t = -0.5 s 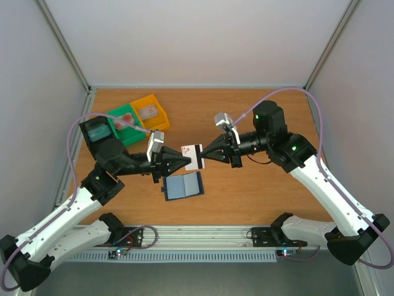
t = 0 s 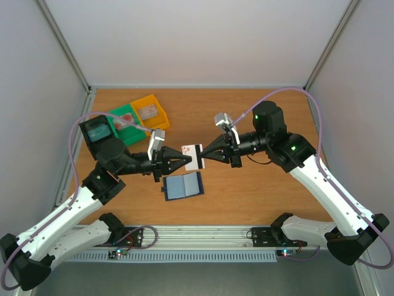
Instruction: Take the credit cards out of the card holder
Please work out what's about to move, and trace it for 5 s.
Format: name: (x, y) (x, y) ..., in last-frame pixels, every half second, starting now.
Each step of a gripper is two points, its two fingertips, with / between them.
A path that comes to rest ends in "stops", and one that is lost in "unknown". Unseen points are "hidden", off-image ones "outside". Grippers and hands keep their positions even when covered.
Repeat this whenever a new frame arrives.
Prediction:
white credit card with red pattern: (193, 157) (183, 164) (174, 170) (162, 115) (148, 113) stops
robot's left gripper: (191, 157)/(191, 157) (172, 149)/(172, 149) (171, 171)/(171, 171) (155, 109)/(155, 109) (144, 101)/(144, 101) (148, 104)/(148, 104) (143, 107)/(143, 107) (142, 105)/(143, 109) (140, 100)/(149, 117) (138, 87)/(153, 104) (115, 119)/(138, 122)
robot's right gripper: (201, 155)/(201, 155) (209, 162)/(213, 135) (214, 160)/(222, 133) (219, 164)/(227, 137) (224, 168)/(234, 141) (224, 167)/(234, 141) (223, 166)/(234, 140) (224, 167)/(234, 140) (223, 168)/(232, 142) (224, 152)/(239, 130) (264, 127)/(287, 125)

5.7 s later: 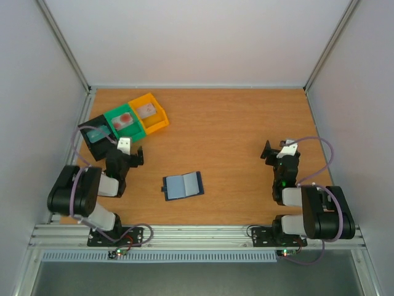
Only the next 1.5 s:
robot's left gripper: (119, 145)/(141, 146) (118, 136)/(140, 137) (117, 132)/(139, 133) (117, 133)/(139, 134)
robot's right gripper: (267, 144)/(290, 143) (262, 146)/(283, 143) (258, 135)/(279, 130) (257, 139)/(277, 134)

